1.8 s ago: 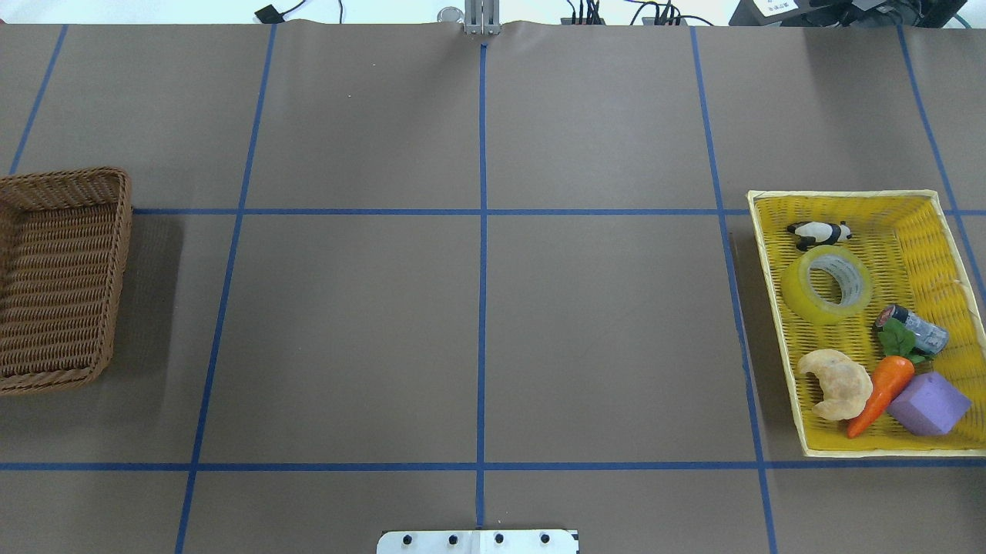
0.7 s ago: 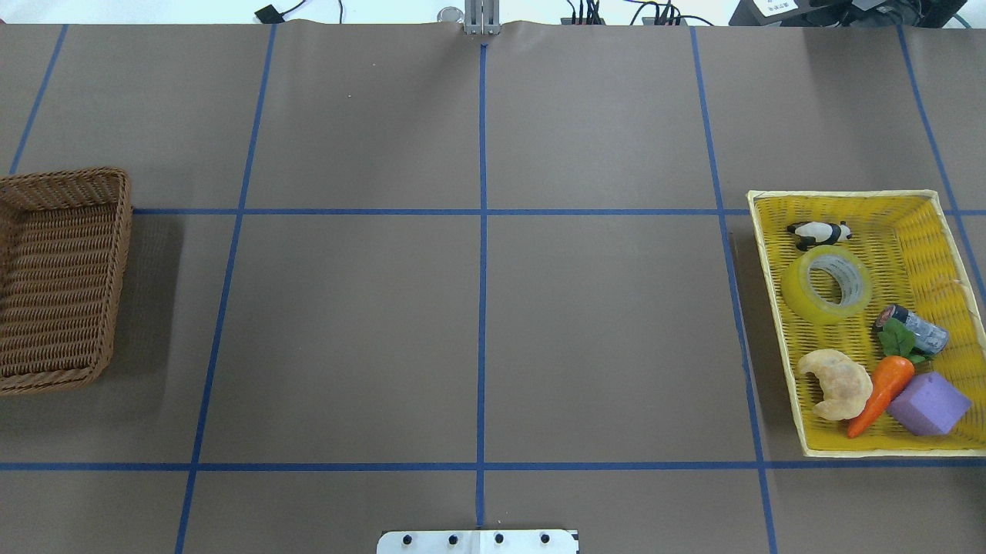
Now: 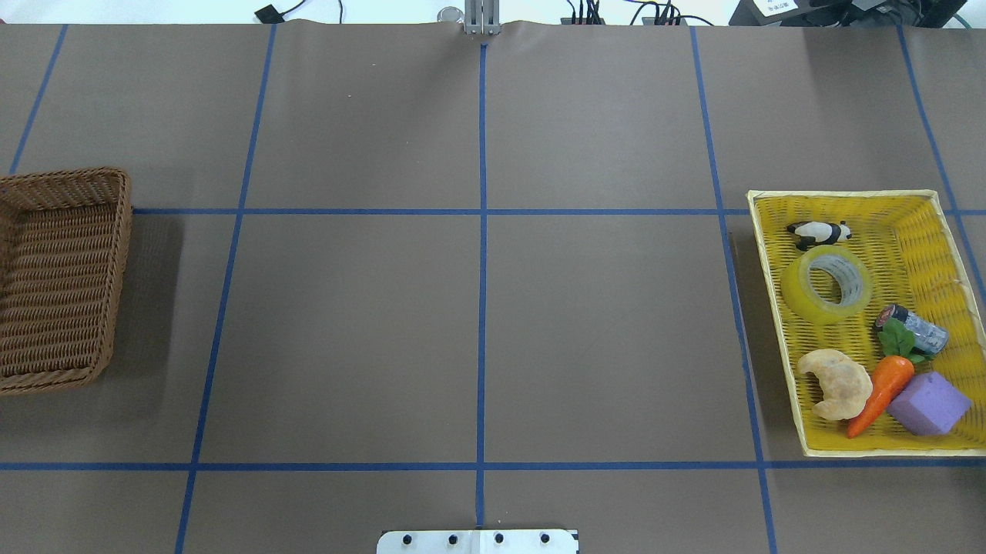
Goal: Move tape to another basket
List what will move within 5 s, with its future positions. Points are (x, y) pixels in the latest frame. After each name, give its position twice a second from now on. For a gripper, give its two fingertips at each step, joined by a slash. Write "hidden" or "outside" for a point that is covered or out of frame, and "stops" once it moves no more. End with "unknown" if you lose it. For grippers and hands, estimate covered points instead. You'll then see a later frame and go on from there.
yellow tape roll: (827, 285) (827, 285) (827, 285) (827, 285) (827, 285) (827, 285) (820, 286) (793, 269) (758, 254) (694, 261) (631, 267)
robot's right gripper: outside outside (940, 285)/(978, 252) (874, 273)/(913, 243) (844, 274)/(881, 245) (830, 277)/(864, 253) (835, 274)/(844, 268) (812, 268)/(822, 264) (785, 246)/(794, 245) (735, 257)/(744, 257) (630, 275)/(639, 277)

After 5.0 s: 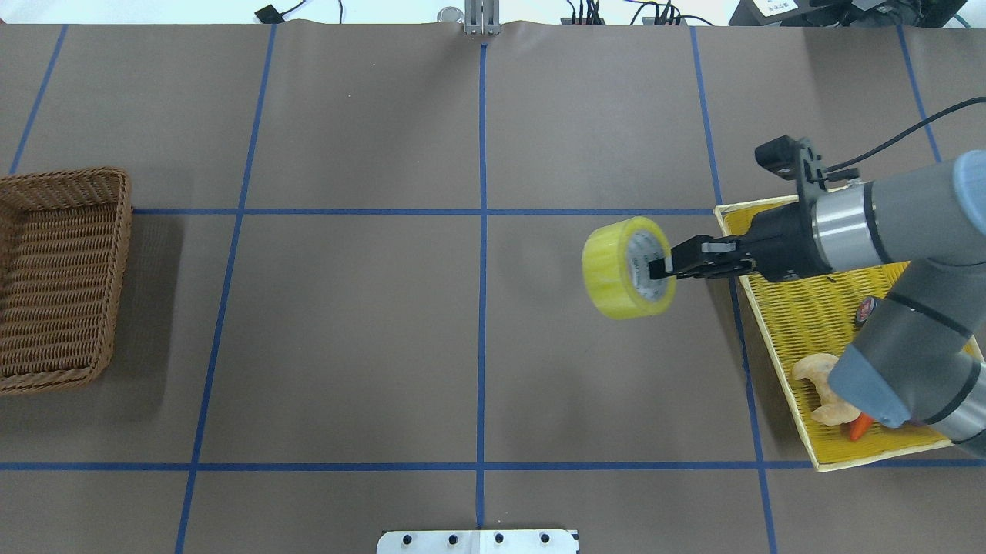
yellow tape roll: (629, 268) (531, 285) (451, 295) (416, 284) (403, 289) (385, 282) (385, 279) (380, 277) (373, 281) (367, 287) (361, 292)
robot's left gripper: outside (66, 133)/(110, 101) (201, 175)/(229, 132) (278, 223)/(284, 169) (319, 256)/(305, 193) (341, 278)/(326, 214) (339, 287)/(319, 218) (349, 284)/(327, 218) (352, 282)/(333, 223) (358, 279)/(345, 239) (355, 271)/(350, 254)
robot's right gripper: (625, 276)/(635, 278) (526, 298)/(537, 302) (478, 305)/(488, 310) (443, 298)/(453, 304) (423, 304)/(430, 312) (396, 301)/(402, 309) (404, 298)/(408, 308) (392, 299)/(396, 310) (386, 303)/(390, 314) (381, 308)/(385, 319) (381, 294)/(392, 327)

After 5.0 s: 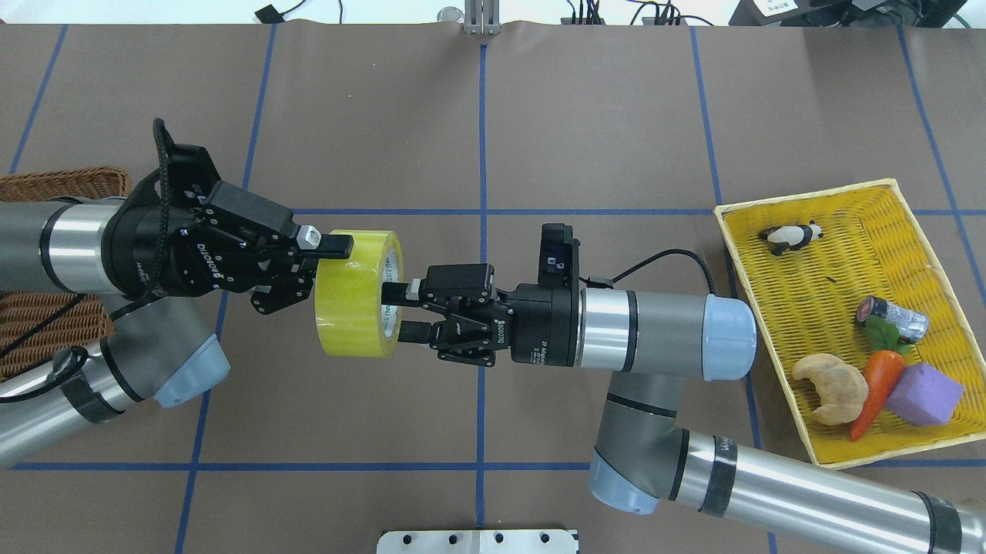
yellow tape roll: (360, 292) (311, 270) (261, 247) (224, 225) (182, 202) (119, 178) (41, 157) hidden hidden hidden (13, 231)
robot's left gripper: (355, 271)/(350, 254) (337, 274)/(331, 257) (263, 231)/(255, 217) (210, 205)/(204, 194) (188, 191)/(185, 183) (123, 165)/(124, 157) (49, 142)/(53, 135) outside/(2, 132) outside outside/(4, 169) (32, 218)/(45, 215)
robot's right gripper: (381, 293)/(393, 328) (409, 286)/(421, 333) (463, 273)/(476, 304) (542, 211)/(562, 235) (671, 182)/(691, 203) (753, 171)/(777, 189) (802, 165)/(836, 178) (845, 172)/(886, 172) (866, 187)/(914, 176) (856, 213)/(906, 194) (851, 232)/(901, 211)

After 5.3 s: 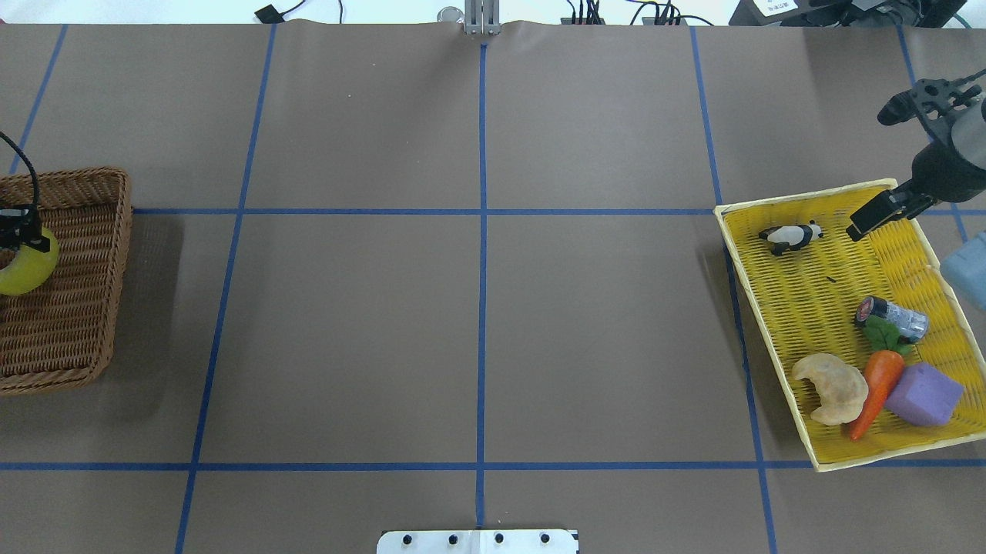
yellow tape roll: (17, 259) (21, 267) (28, 268) (40, 268) stops
robot's left gripper: (31, 247)/(45, 244) (36, 258)/(50, 256) (39, 258)/(54, 256) (15, 253)/(71, 246) outside/(31, 228) outside outside outside outside outside outside
robot's right gripper: (851, 236)/(901, 215) (850, 238)/(900, 218) (860, 240)/(910, 221) (895, 244)/(948, 226) (983, 259)/outside outside outside outside outside outside outside

